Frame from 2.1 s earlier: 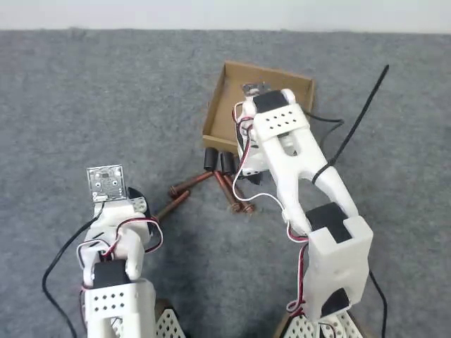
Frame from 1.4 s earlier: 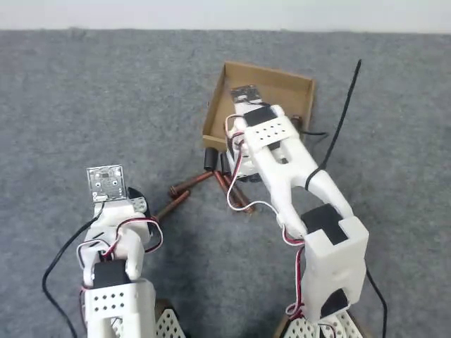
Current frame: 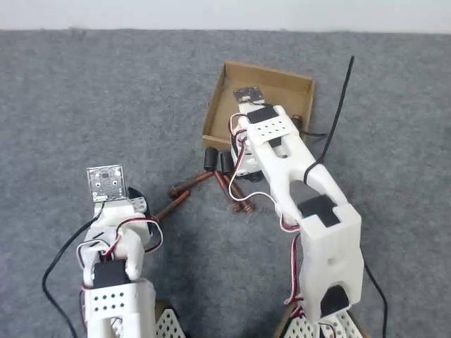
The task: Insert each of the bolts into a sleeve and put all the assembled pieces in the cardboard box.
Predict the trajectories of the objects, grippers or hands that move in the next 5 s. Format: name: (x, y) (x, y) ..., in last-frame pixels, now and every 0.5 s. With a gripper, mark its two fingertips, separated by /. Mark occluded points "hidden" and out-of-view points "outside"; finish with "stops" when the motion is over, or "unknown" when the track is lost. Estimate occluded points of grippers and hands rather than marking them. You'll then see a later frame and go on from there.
copper bolt: (171, 207) (171, 207) (171, 207) (171, 207) (171, 207) (171, 207) hidden hidden (164, 204) (162, 194) (162, 194)
left gripper: (125, 188)/(130, 187) (125, 188)/(130, 187) (125, 188)/(130, 187) (125, 188)/(130, 187) (123, 190)/(128, 189) (133, 186)/(140, 185) (156, 197)/(167, 198) (154, 205)/(171, 203) (143, 201)/(162, 194) (140, 189)/(159, 180) (142, 189)/(158, 177)
right gripper: (247, 168)/(260, 164) (248, 168)/(261, 164) (252, 168)/(265, 163) (280, 180)/(292, 177) (305, 192)/(318, 192) stops

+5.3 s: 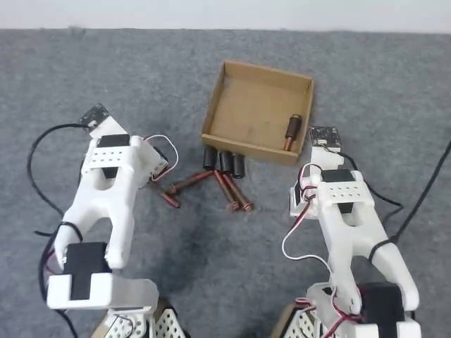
copper bolt: (162, 194) (162, 194) (159, 197) (158, 197) (158, 197) (152, 200) (147, 202) stops
black sleeve: hidden hidden hidden hidden hidden hidden hidden hidden hidden (238, 114) (227, 148)
left gripper: (144, 189)/(158, 175) (147, 195)/(159, 180) (147, 193)/(155, 185) (146, 192)/(155, 185) (146, 191)/(154, 184) (142, 191)/(152, 187) stops
right gripper: (304, 192)/(317, 192) (304, 192)/(317, 192) (304, 192)/(317, 192) (304, 192)/(317, 192) (304, 192)/(317, 192) (304, 192)/(317, 192) (307, 179)/(319, 179) (312, 134)/(324, 134) (272, 118)/(286, 116) (229, 118)/(244, 114) (220, 154)/(235, 146)

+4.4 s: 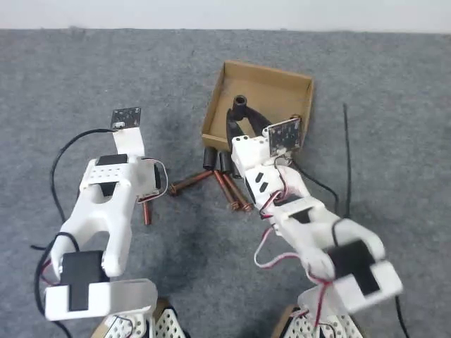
copper bolt: (146, 203) (146, 203) (146, 203) (156, 190) (180, 159) (205, 127) (217, 138) (222, 147) (225, 150) (228, 149) (225, 156)
black sleeve: (240, 107) (229, 141) (227, 168) (233, 176) (233, 176) (233, 176) (233, 176) hidden hidden hidden hidden
left gripper: (140, 191)/(150, 190) (140, 191)/(150, 190) (140, 191)/(150, 190) (149, 178)/(160, 178) (174, 147)/(185, 148) (198, 116)/(211, 119) (209, 127)/(223, 130) (215, 137)/(229, 139) (218, 140)/(232, 142) (221, 139)/(235, 141) (218, 145)/(232, 148)
right gripper: (231, 111)/(246, 108) (221, 146)/(237, 140) (219, 173)/(235, 165) (225, 181)/(240, 173) stops

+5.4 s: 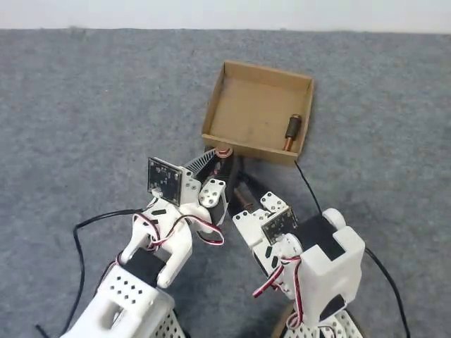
copper bolt: (225, 162) (227, 170) (229, 175) (231, 176) (230, 177) (230, 177) (230, 177) (230, 177) (230, 177) (252, 166) (266, 135)
black sleeve: (233, 176) (232, 176) (232, 176) (232, 175) (231, 175) hidden (231, 175) (231, 175) (231, 175) (252, 165) (266, 134)
left gripper: (217, 151)/(231, 155) (219, 161)/(233, 165) (222, 167)/(240, 172) (221, 165)/(247, 172) (215, 158)/(242, 164) (215, 144)/(242, 149) (167, 135)/(173, 136) (159, 153)/(163, 154) (144, 157)/(149, 158) (117, 174)/(123, 173) (119, 193)/(124, 192)
right gripper: (225, 181)/(240, 173) (224, 181)/(240, 173) (225, 181)/(240, 173) (226, 180)/(241, 173) (225, 180)/(241, 173) (225, 180)/(241, 173) (225, 180)/(241, 173) (225, 180)/(241, 173) (225, 180)/(241, 173) (244, 168)/(261, 161) (259, 135)/(275, 131)

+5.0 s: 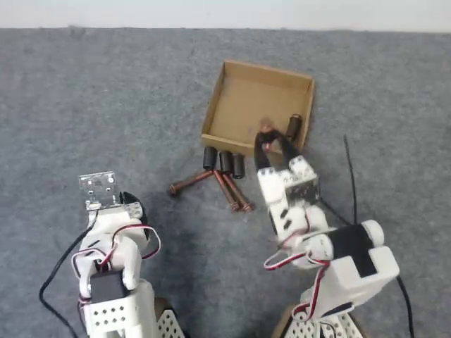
copper bolt: (266, 135) (264, 119) (261, 103) (282, 124) (282, 132) (282, 133) hidden hidden hidden (282, 133) (282, 133)
black sleeve: (266, 134) (263, 116) (260, 99) (280, 118) hidden (280, 130) hidden hidden hidden (280, 130) (280, 130)
right gripper: (259, 135)/(275, 131) (257, 118)/(272, 114) (256, 101)/(269, 96) (275, 120)/(288, 118) (273, 129)/(288, 127) (276, 119)/(294, 117) (269, 131)/(288, 128) (229, 179)/(247, 171) (231, 173)/(249, 165) (233, 167)/(251, 159) (230, 166)/(248, 160)

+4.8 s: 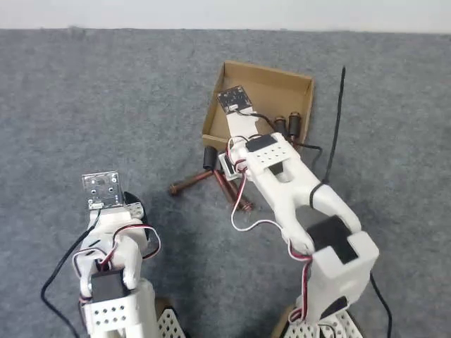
left gripper: (121, 193)/(126, 192) (121, 193)/(126, 192) (121, 193)/(126, 192) (121, 193)/(126, 192) (121, 193)/(126, 192) (121, 193)/(126, 192) (125, 188)/(130, 188) (135, 179)/(140, 180) (146, 181)/(155, 182) (158, 183)/(171, 184) (169, 184)/(186, 187)
right gripper: (230, 165)/(248, 158) (231, 168)/(249, 161) (233, 169)/(246, 164) (235, 172)/(248, 166) (247, 176)/(260, 171) (274, 187)/(287, 183) (293, 195)/(306, 193) (300, 192)/(313, 190) stops

